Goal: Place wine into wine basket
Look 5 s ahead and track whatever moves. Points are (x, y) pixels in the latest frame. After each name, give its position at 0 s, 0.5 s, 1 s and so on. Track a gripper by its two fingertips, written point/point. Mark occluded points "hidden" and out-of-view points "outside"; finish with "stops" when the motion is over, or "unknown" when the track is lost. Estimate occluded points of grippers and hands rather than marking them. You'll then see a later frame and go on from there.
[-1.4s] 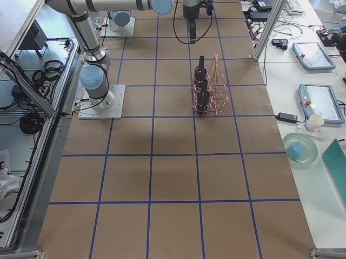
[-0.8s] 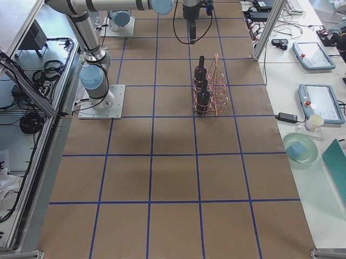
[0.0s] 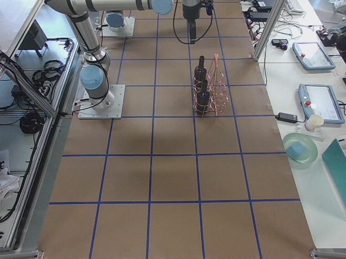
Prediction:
dark wine bottle: hidden hidden hidden hidden (175, 36) (172, 38) (169, 41) (169, 41) stops
robot's left gripper: outside outside outside/(188, 1) (179, 12)/(179, 14) (173, 18)/(173, 21) (169, 22)/(169, 25) (167, 25)/(167, 28) (167, 26)/(166, 29) (167, 22)/(166, 28) (173, 12)/(172, 19) outside/(184, 0)

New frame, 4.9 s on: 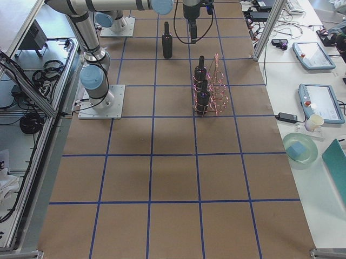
dark wine bottle: (167, 43) (167, 43) (167, 43) (167, 43) (167, 43) (168, 42) (170, 41) (172, 39) (176, 42) (185, 53) (193, 64)
robot's left gripper: outside/(183, 2) outside outside outside outside outside outside outside outside outside outside
robot's right gripper: (191, 33)/(193, 44) (192, 32)/(193, 43) (188, 25)/(187, 35) (174, 16)/(172, 25) (166, 19)/(164, 27) (166, 24)/(164, 30) (166, 28)/(165, 31) (168, 26)/(167, 29) (174, 24)/(173, 27) (182, 37)/(182, 41) (192, 47)/(191, 51)

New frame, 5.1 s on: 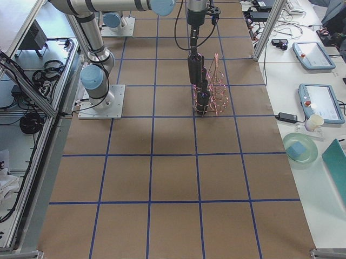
dark wine bottle: (195, 65) (199, 69) (204, 73) (203, 76) (203, 78) (202, 81) (202, 84) stops
robot's right gripper: (194, 47)/(193, 51) (201, 51)/(201, 55) (204, 56)/(203, 60) (204, 59)/(203, 63) (203, 61)/(202, 65) (203, 67)/(202, 72) (202, 74)/(201, 78) (204, 64)/(204, 74) (195, 43)/(195, 55) (186, 32)/(185, 42) (182, 24)/(182, 35)

